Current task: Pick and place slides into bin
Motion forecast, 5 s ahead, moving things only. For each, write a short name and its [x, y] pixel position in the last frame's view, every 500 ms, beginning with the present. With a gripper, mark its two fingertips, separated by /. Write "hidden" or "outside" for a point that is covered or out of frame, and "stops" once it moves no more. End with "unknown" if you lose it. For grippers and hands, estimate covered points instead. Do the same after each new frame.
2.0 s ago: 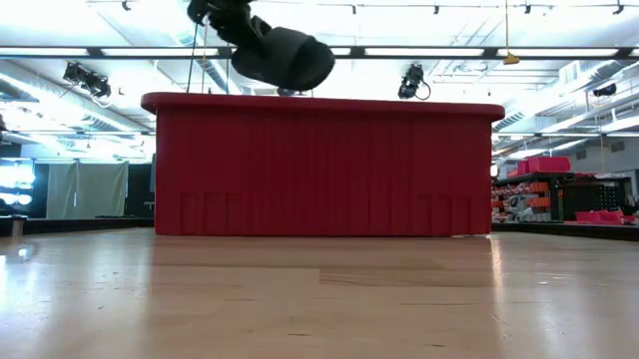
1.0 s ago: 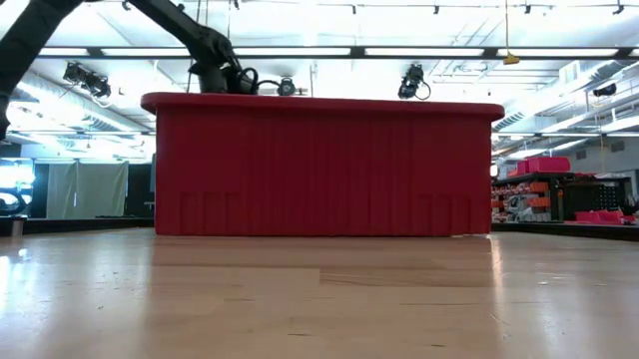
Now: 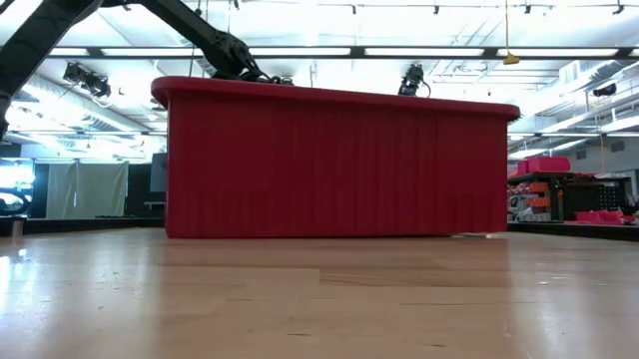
robot's left gripper: [253, 179]/[251, 177] [262, 167]/[257, 167] [306, 61]/[311, 58] [292, 4]/outside outside stops

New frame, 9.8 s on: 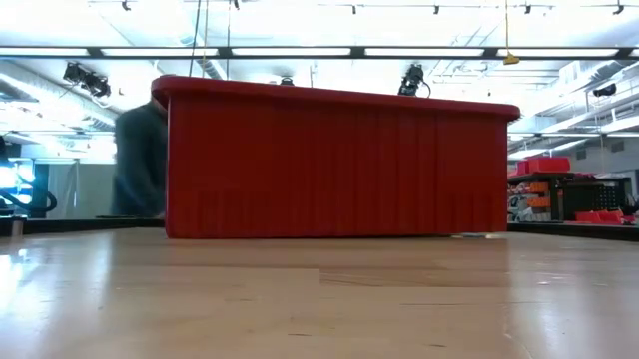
pink slide sandal: hidden hidden hidden [597, 245] [577, 237] [581, 243] [573, 255] [559, 213] [545, 171] [508, 65] [418, 27]
robot's right gripper: outside outside outside outside [627, 129]/outside outside outside outside outside outside outside

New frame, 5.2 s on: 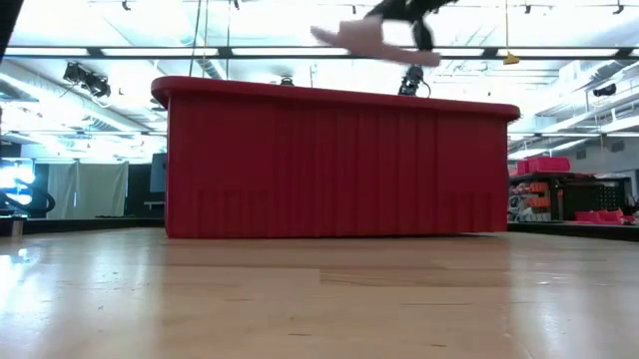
robot's right gripper: [369, 14]/[369, 16] [340, 111]/[341, 112] [343, 167]/[344, 168] [340, 184]/[345, 188] [339, 150]/[347, 159] [358, 35]/[360, 46] outside outside outside outside outside

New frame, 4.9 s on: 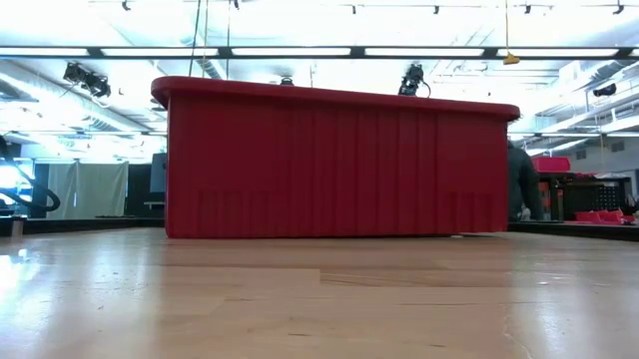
pink slide sandal: hidden [30, 269] [29, 269] [28, 269] [28, 256] [29, 234] [35, 222] [46, 213] [58, 204] [82, 191] [107, 177]
robot's left gripper: outside outside outside outside outside outside outside outside outside outside/[8, 85] [113, 90]/[117, 84]

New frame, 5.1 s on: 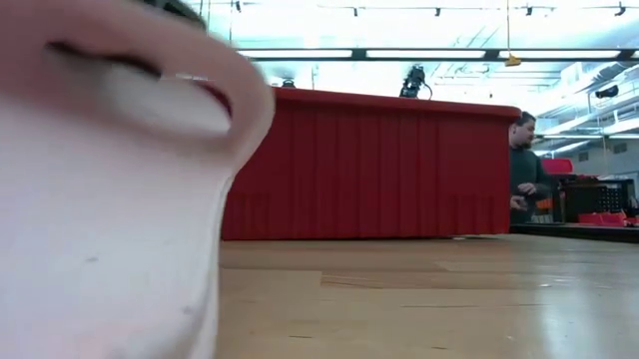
pink slide sandal: [112, 175] [332, 4] [345, 24] hidden hidden hidden hidden hidden hidden hidden hidden
robot's left gripper: [143, 70]/[146, 65] outside outside [318, 101]/[319, 100] [318, 151]/[319, 150] [316, 161]/[325, 154] [324, 105]/[335, 92] outside outside outside [197, 5]/outside

